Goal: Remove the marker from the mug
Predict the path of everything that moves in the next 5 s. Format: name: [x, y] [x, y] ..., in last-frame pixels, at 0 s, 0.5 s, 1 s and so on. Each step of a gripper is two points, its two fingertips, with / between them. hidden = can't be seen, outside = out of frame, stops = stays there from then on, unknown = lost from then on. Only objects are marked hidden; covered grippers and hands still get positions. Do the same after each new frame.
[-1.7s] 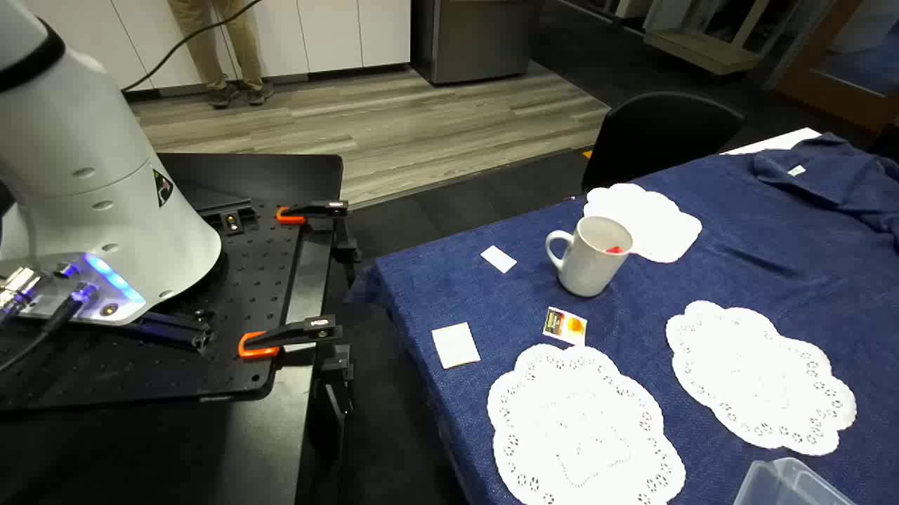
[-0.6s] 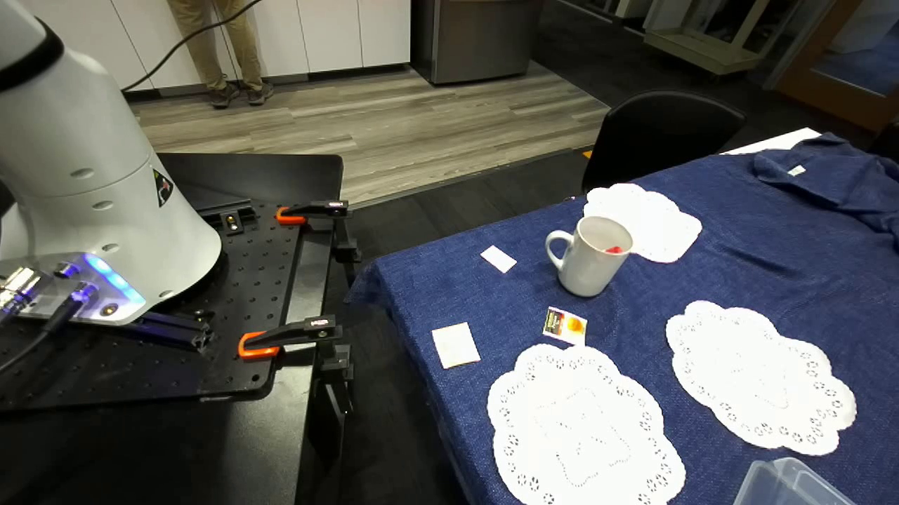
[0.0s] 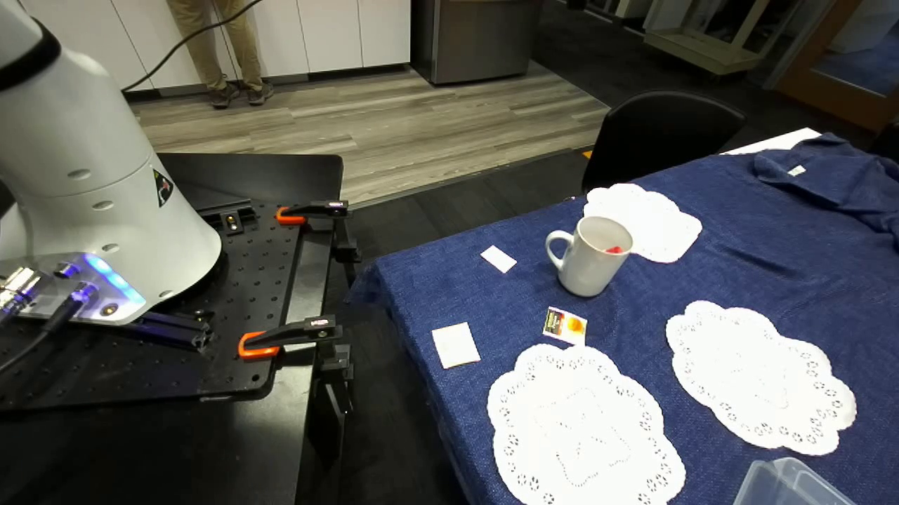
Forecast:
gripper: [582, 5]/outside [584, 89]/[624, 68] [596, 164]/[641, 142] [598, 167]/[642, 145] [597, 181]/[636, 162] [599, 195]/[634, 182] [596, 214]/[624, 205] [600, 232]/[621, 226] [598, 242]/[619, 236] [601, 250]/[621, 245] [603, 255]/[623, 250]

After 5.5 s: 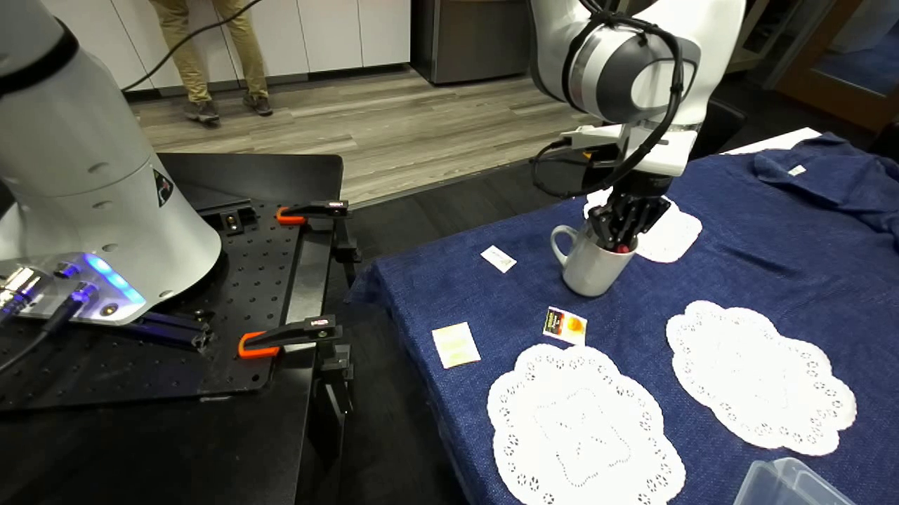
red marker: [603, 264] [603, 253] [614, 231] [646, 209] [685, 187] [673, 197] [680, 215] [693, 241] [701, 272] [695, 298] [678, 323]
gripper: [610, 256]/[619, 253] [611, 248]/[620, 245] [620, 222]/[630, 219] [664, 196]/[675, 192] [700, 179]/[708, 173] [684, 184]/[689, 178] [686, 197]/[690, 191] [720, 235]/[719, 226] [736, 274]/[733, 264] [716, 297]/[716, 287] [694, 327]/[695, 318]

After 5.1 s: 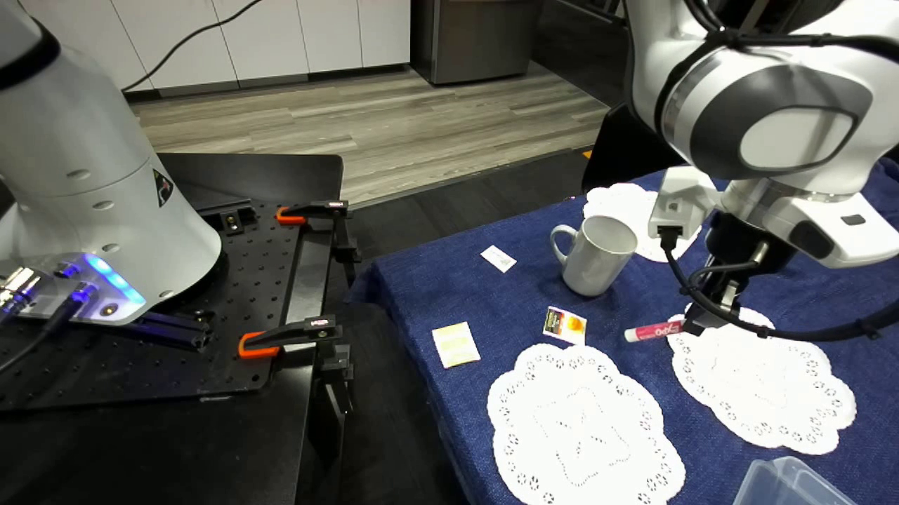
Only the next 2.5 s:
red marker: [676, 327] [664, 365] stops
gripper: [692, 330]/[693, 321] [691, 343]/[695, 314] [737, 312]/[745, 271] [752, 246]/[768, 206] [745, 243]/[762, 204] unknown

